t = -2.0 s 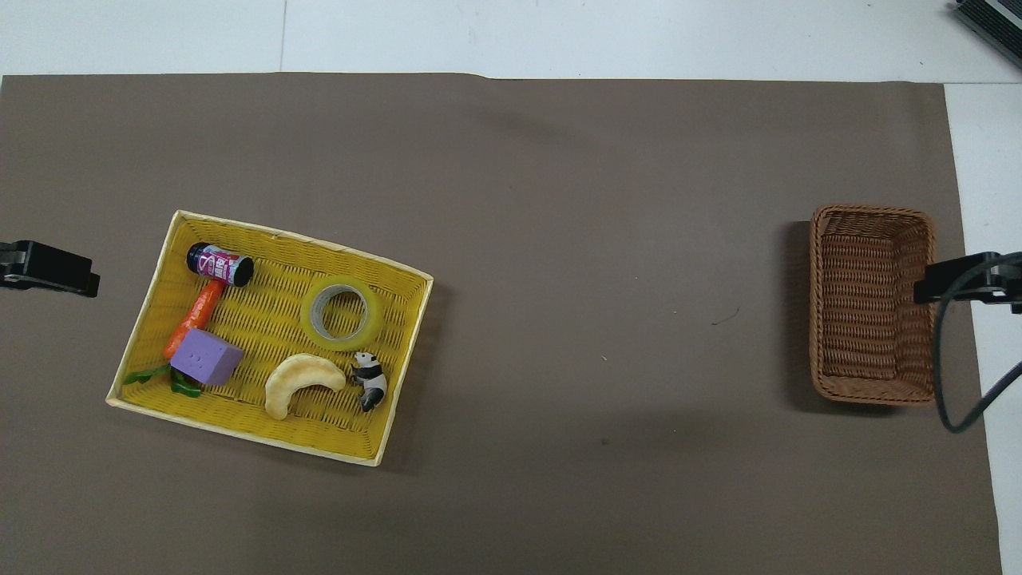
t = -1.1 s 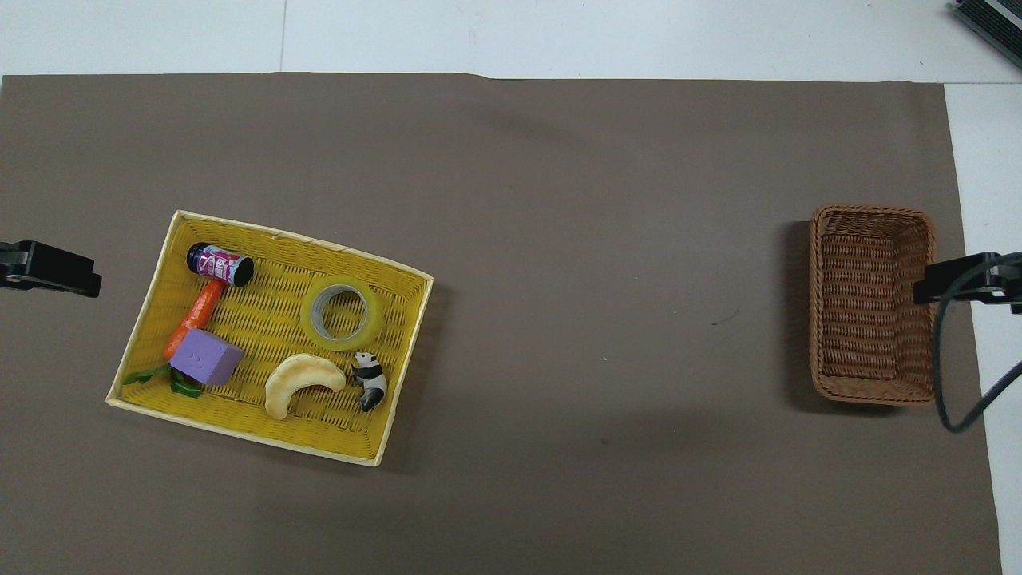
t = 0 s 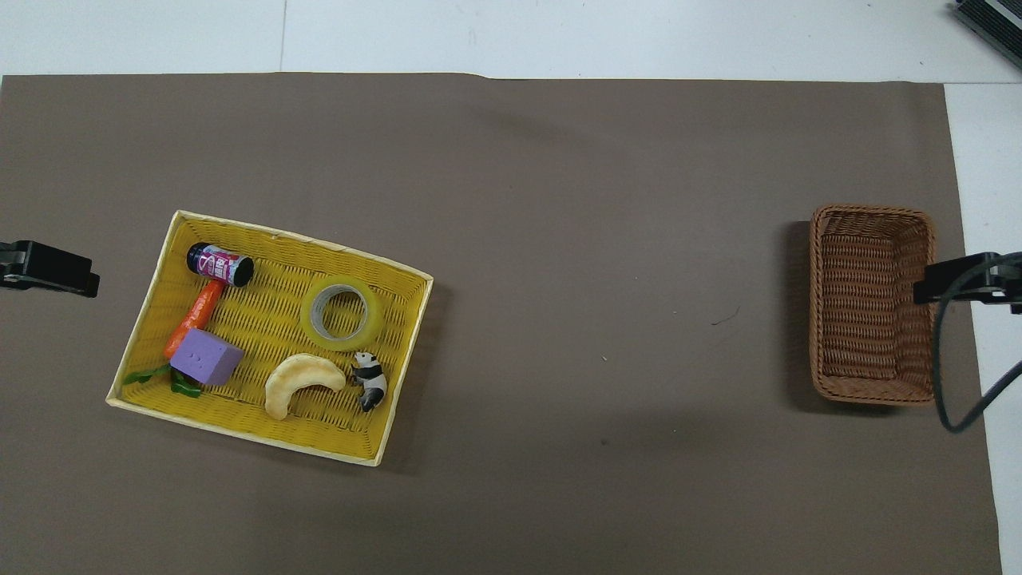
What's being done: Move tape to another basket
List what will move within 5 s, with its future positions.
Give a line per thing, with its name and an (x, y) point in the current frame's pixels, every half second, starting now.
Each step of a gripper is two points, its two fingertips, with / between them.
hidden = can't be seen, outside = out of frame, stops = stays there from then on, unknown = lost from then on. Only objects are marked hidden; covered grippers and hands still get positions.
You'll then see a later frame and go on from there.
yellow tape roll: (342, 315) (342, 315) (342, 315) (342, 315) (342, 315) (342, 315) (342, 315) (343, 315) (353, 318) (354, 334) (345, 337)
robot's left gripper: (86, 284)/outside (85, 285)/outside (85, 285)/outside (79, 291)/outside (105, 290)/(14, 288) (186, 285)/(108, 277) (246, 307)/(177, 296) (343, 326)/(288, 310) (340, 324)/(312, 315) (327, 333)/(314, 329) (307, 307)/(292, 304)
robot's right gripper: (1004, 303)/(915, 294) (1004, 303)/(915, 294) (1004, 303)/(915, 294) (1004, 303)/(915, 294) (1004, 303)/(915, 294) (1004, 303)/(915, 294) (1004, 303)/(915, 294) (1003, 303)/(914, 294) (1002, 303)/(914, 294) (1002, 304)/(913, 295) (939, 304)/(862, 295)

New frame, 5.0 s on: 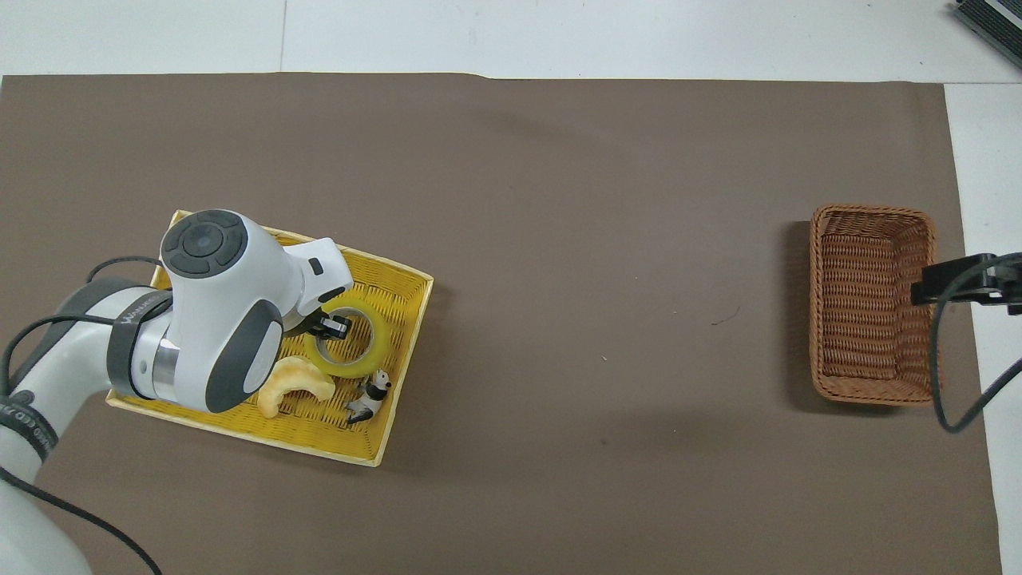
yellow tape roll: (347, 339) (337, 296) (417, 280) (527, 278) (557, 276) (561, 279) (565, 287) (568, 293) (594, 289) (741, 297) (869, 296)
robot's left gripper: (308, 309)/(293, 305) (324, 276)/(309, 275) (411, 270)/(395, 270) (505, 291)/(489, 292) (525, 277)/(508, 279) (530, 290)/(513, 291) (531, 291)/(514, 293) (535, 295)/(517, 296) (554, 290)/(491, 294) (518, 284)/(444, 286) (395, 245)/(322, 249)
robot's right gripper: (942, 304)/(866, 294) (811, 341)/(732, 334) (680, 351)/(614, 342) (618, 356)/(555, 349) (617, 343)/(556, 336) (628, 320)/(573, 304) (623, 317)/(575, 301) (609, 315)/(577, 305) (623, 311)/(593, 299) (770, 321)/(748, 310) (930, 319)/(914, 303)

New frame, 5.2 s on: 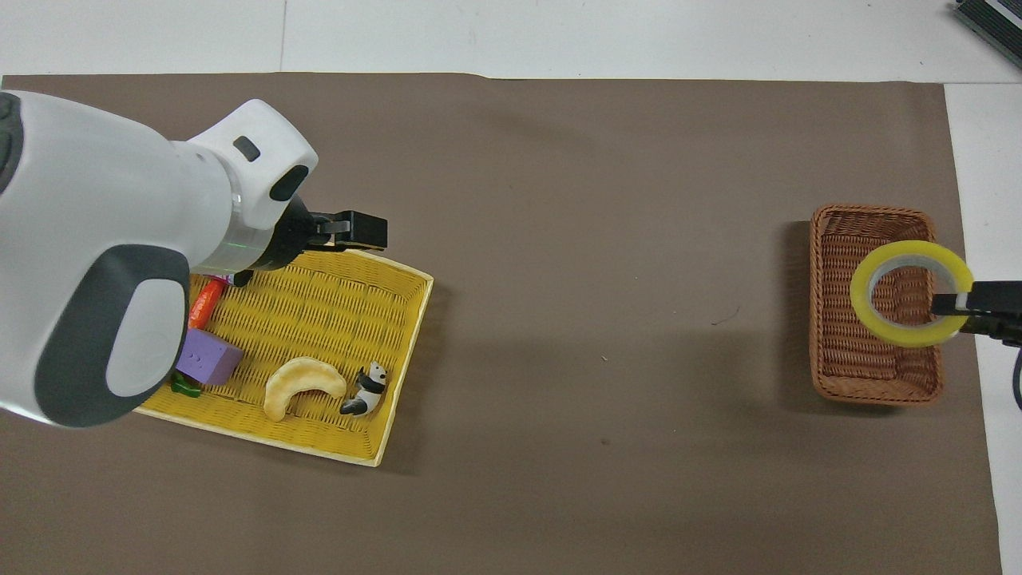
yellow tape roll: (912, 294) (907, 319) (891, 321) (882, 323) (893, 313) stops
robot's left gripper: (345, 229)/(272, 233) (207, 237)/(131, 239) (83, 266)/outside (75, 273)/outside (77, 282)/outside stops
robot's right gripper: (946, 322)/(931, 309) (931, 328)/(910, 324) (916, 327)/(895, 326) (921, 315)/(893, 313) (957, 253)/(914, 251) (970, 214)/(907, 214) (956, 235)/(884, 225) outside/(943, 274) outside/(939, 296) outside/(939, 287) outside/(939, 284)

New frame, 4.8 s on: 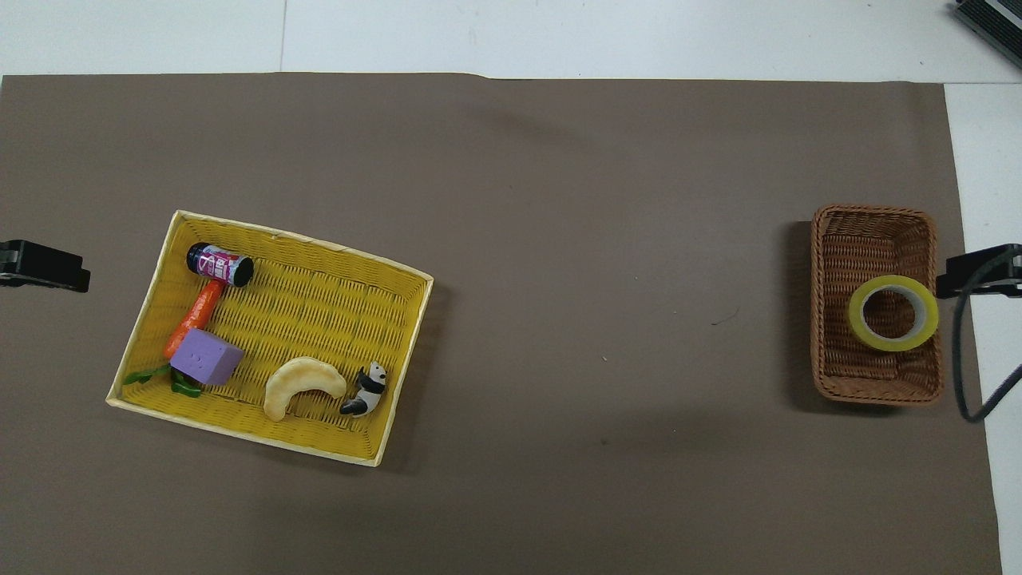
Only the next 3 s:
robot's right gripper: outside/(939, 286) (1011, 300)/(921, 290) (993, 313)/(905, 306) (1001, 300)/(911, 292) stops

